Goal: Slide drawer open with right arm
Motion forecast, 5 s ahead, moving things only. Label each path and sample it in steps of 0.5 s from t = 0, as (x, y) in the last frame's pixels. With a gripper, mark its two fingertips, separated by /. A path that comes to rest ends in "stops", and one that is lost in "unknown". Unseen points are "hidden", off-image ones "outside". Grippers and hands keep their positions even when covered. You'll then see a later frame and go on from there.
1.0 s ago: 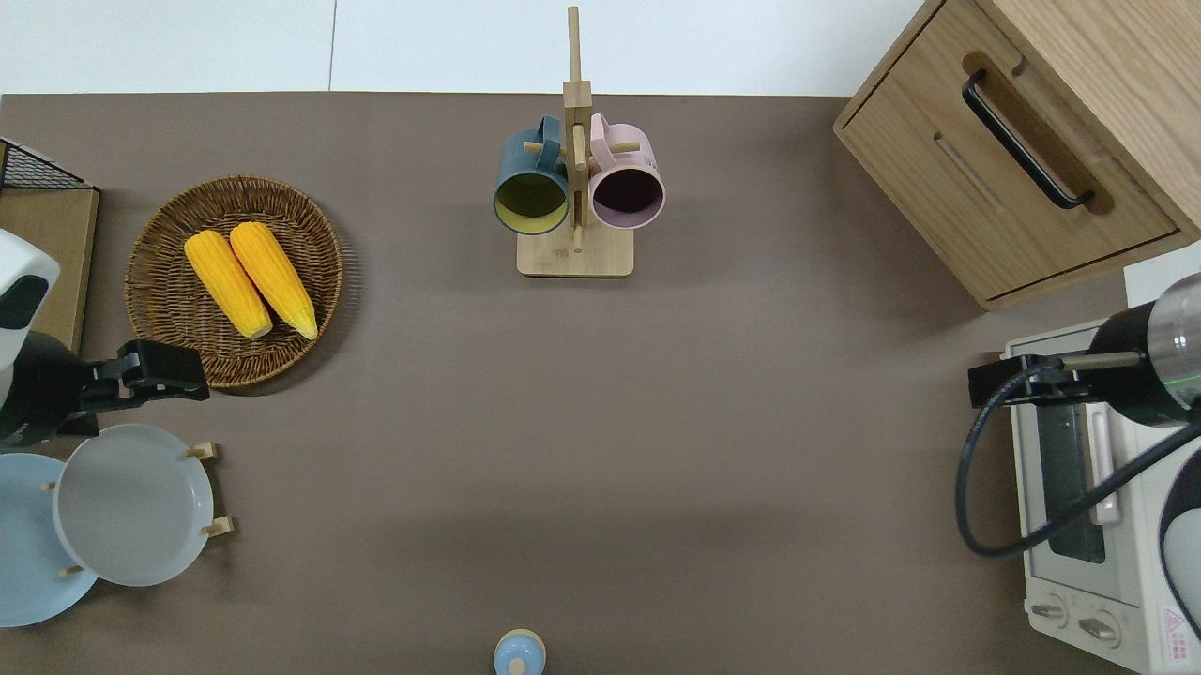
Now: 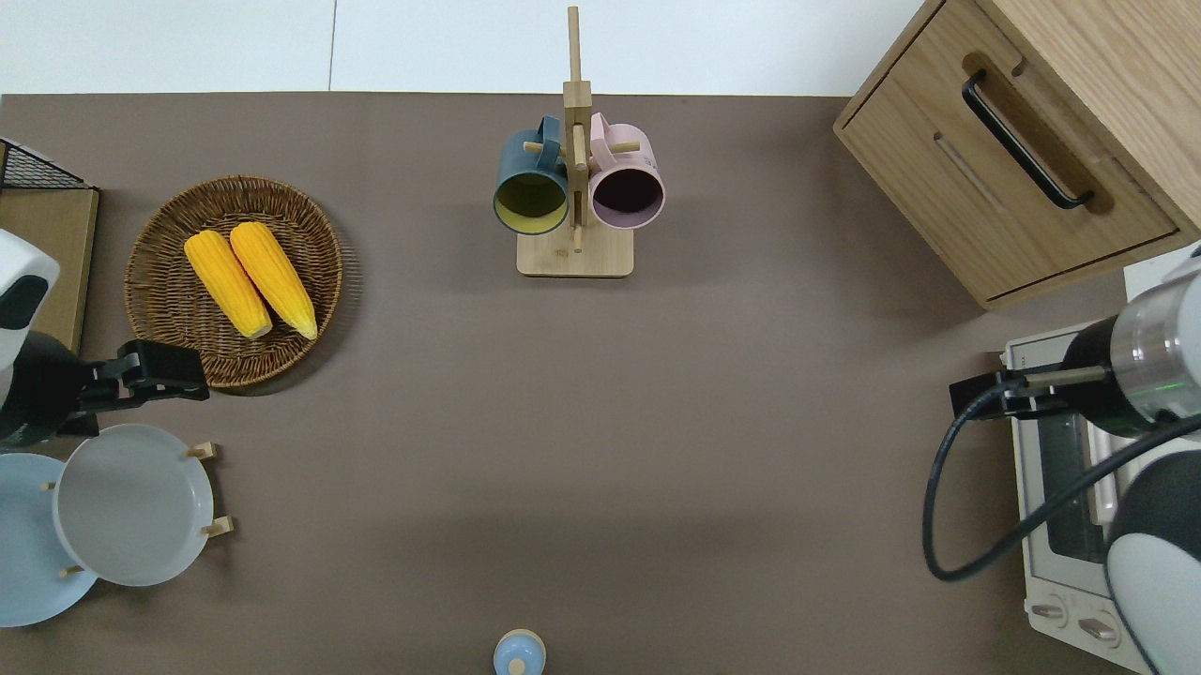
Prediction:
right gripper: (951, 392)/(955, 407) (902, 405)/(905, 420) (1006, 345)/(1000, 356) (969, 301)/(965, 311) (958, 261)/(953, 270) (971, 218)/(966, 227) (991, 175)/(985, 185) (1007, 154)/(1001, 163) (1057, 122)/(1047, 135) (1032, 136)/(1026, 149) (1002, 157)/(996, 171)

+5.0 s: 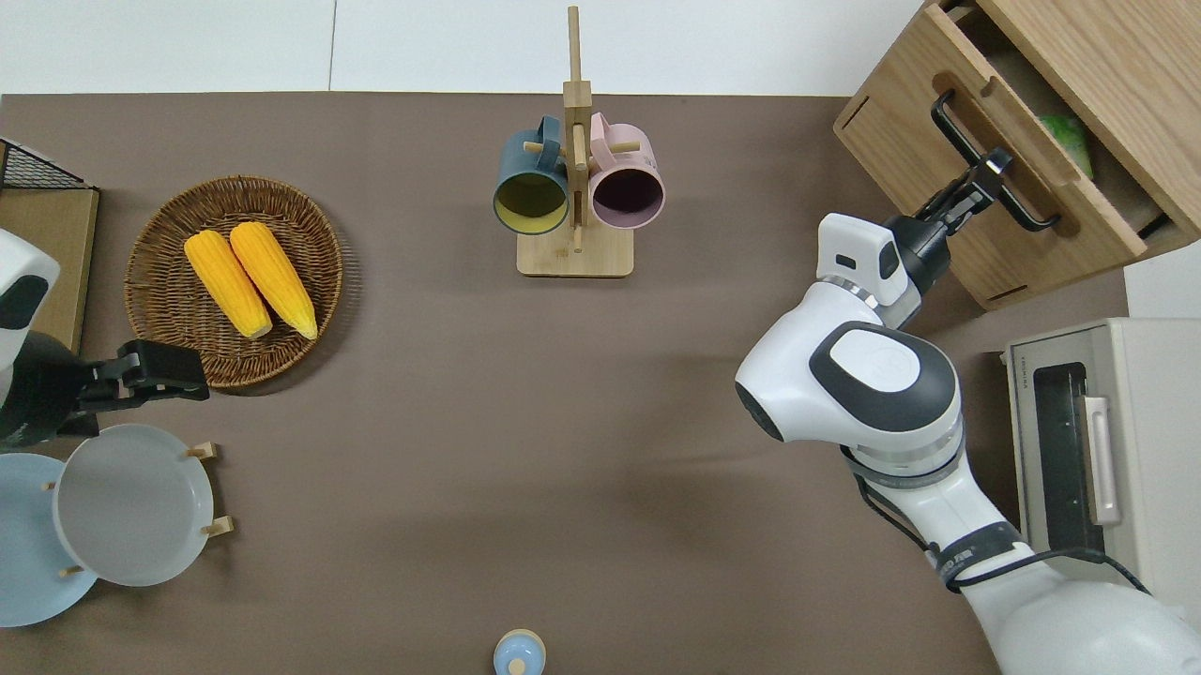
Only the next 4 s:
wooden drawer with black handle: (1026, 139) (1000, 161) (973, 182) (948, 202) stops
small green packet: (1066, 144) (1012, 187) (959, 230) (916, 267) (907, 274) stops
right gripper: (1002, 157)/(996, 171) (946, 204)/(940, 216) (889, 250)/(884, 262) (844, 290)/(839, 302) (841, 305)/(835, 316) (846, 316)/(841, 327) (816, 347)/(813, 356) (836, 375)/(834, 393) (942, 398)/(938, 412)

